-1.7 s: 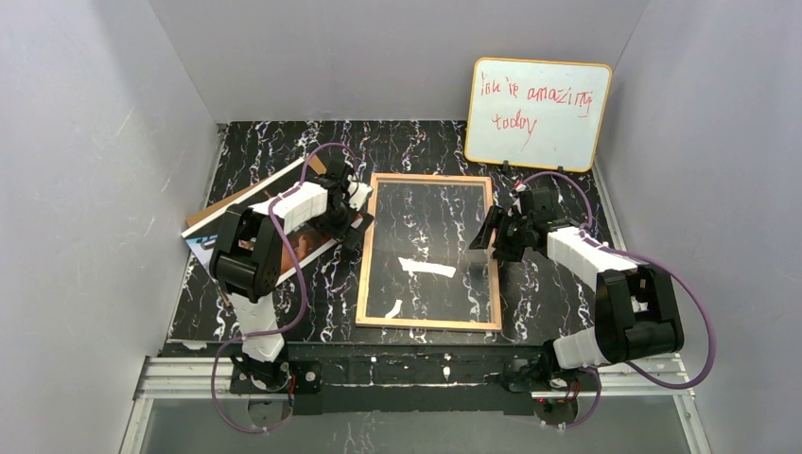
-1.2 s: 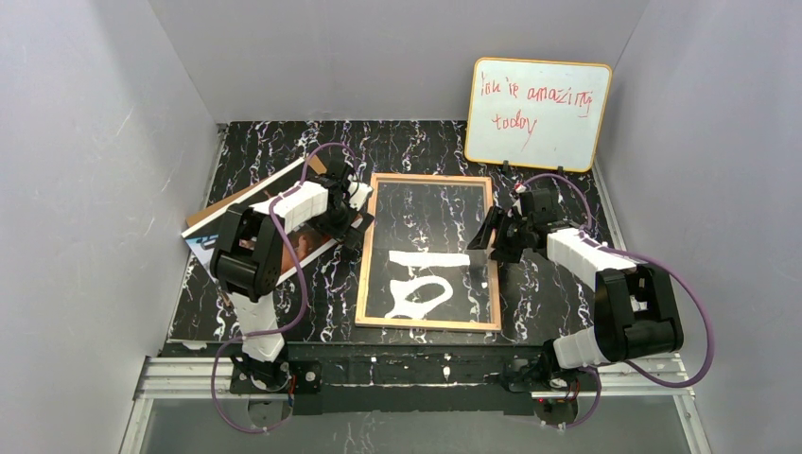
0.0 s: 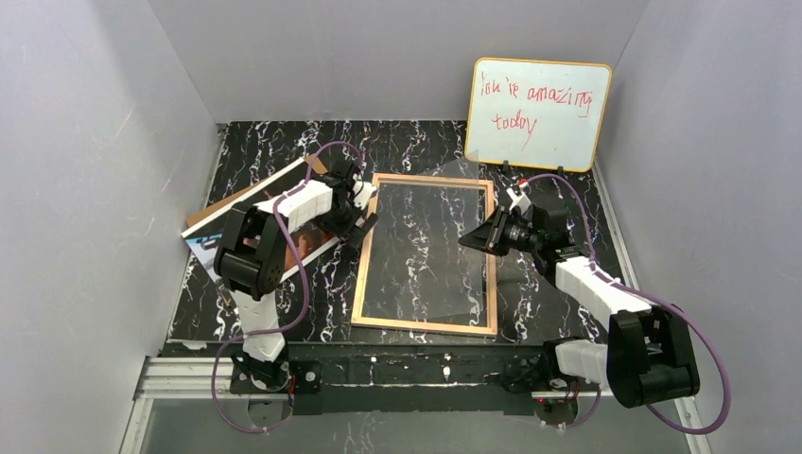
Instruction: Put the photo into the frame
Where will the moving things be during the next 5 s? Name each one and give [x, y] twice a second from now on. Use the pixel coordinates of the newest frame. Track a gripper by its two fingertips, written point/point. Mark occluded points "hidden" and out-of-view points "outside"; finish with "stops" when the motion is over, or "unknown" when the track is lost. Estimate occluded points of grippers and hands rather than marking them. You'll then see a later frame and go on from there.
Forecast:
robot's left gripper: [331, 235]/[357, 249] [330, 234]/[356, 247] [329, 234]/[356, 247] [330, 234]/[356, 247] [329, 234]/[355, 246] [324, 233]/[350, 243] [315, 232]/[341, 240] stops
robot's right gripper: [459, 239]/[461, 240] [459, 240]/[459, 240] [457, 242]/[457, 242] [454, 237]/[454, 237] [459, 236]/[459, 236] [459, 237]/[459, 237] [457, 229]/[457, 229] [455, 245]/[455, 245] [459, 247]/[459, 247] [462, 253]/[462, 254] [465, 258]/[465, 258]

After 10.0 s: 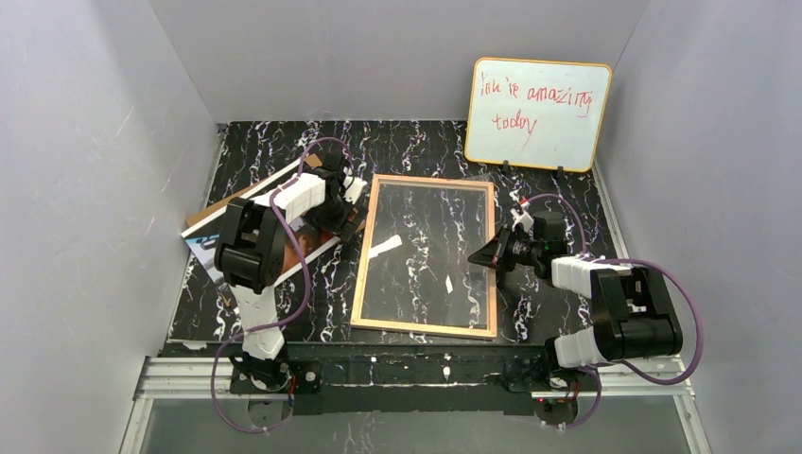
robot's left gripper: [324, 233]/[348, 245] [330, 232]/[353, 244] [341, 232]/[361, 241] stops

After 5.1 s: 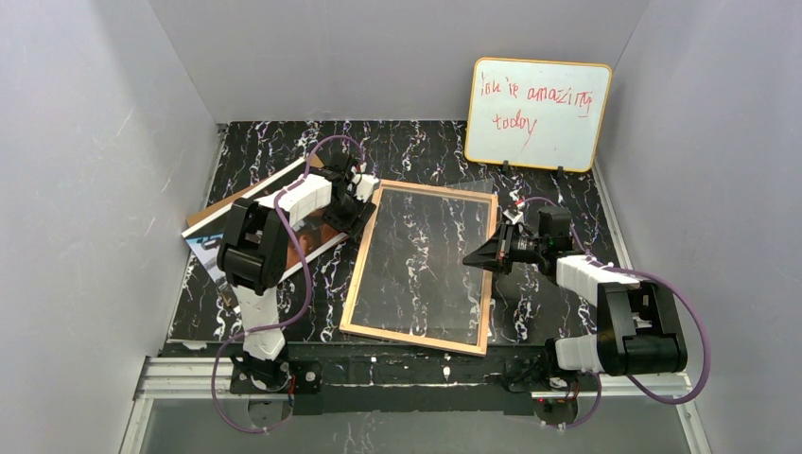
robot's left gripper: [343, 233]/[358, 241] [343, 233]/[358, 241] [343, 233]/[358, 241] [343, 233]/[358, 241] [341, 231]/[356, 238] [317, 221]/[332, 223] [322, 223]/[337, 227] [330, 224]/[346, 229] stops
robot's right gripper: [463, 260]/[463, 260] [463, 254]/[463, 254] [454, 249]/[454, 249] [454, 248]/[454, 249] [454, 244]/[454, 244] [450, 229]/[450, 229] [454, 260]/[455, 260] [462, 269]/[463, 269] stops

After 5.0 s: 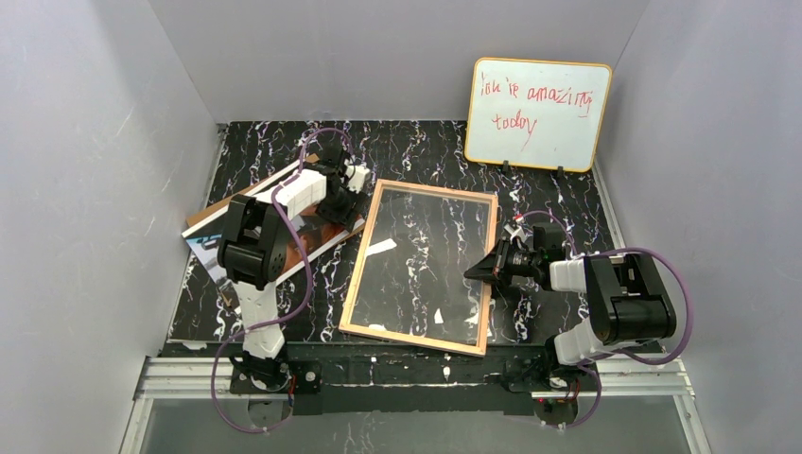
clear plastic sheet: [425, 266] [424, 266] [423, 266] [422, 267] [422, 265] [420, 260] [418, 255] [413, 251] [407, 255] [408, 264] [410, 268]
robot's left gripper: [337, 224]/[352, 231] [342, 225]/[356, 232] [342, 225]/[357, 232] [342, 225]/[357, 232] [342, 225]/[357, 232] [343, 225]/[357, 232] [330, 220]/[343, 223] [326, 219]/[339, 221] [319, 218]/[333, 220] [327, 222]/[341, 227] [333, 223]/[347, 228]
robot's right gripper: [465, 274]/[465, 274] [464, 275]/[464, 275] [463, 277]/[464, 277] [462, 280]/[462, 280] [459, 277]/[459, 277] [458, 264]/[458, 264] [451, 251]/[451, 251] [441, 246]/[441, 247] [435, 249]/[435, 249] [440, 280]/[444, 284] [440, 279]/[445, 285]

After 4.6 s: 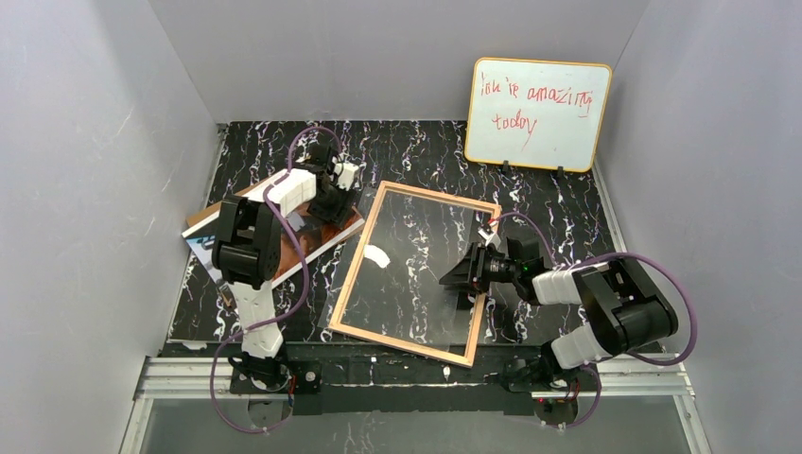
robot's right gripper: [440, 280]/[445, 285] [443, 277]/[447, 282] [451, 282]/[451, 282] stops

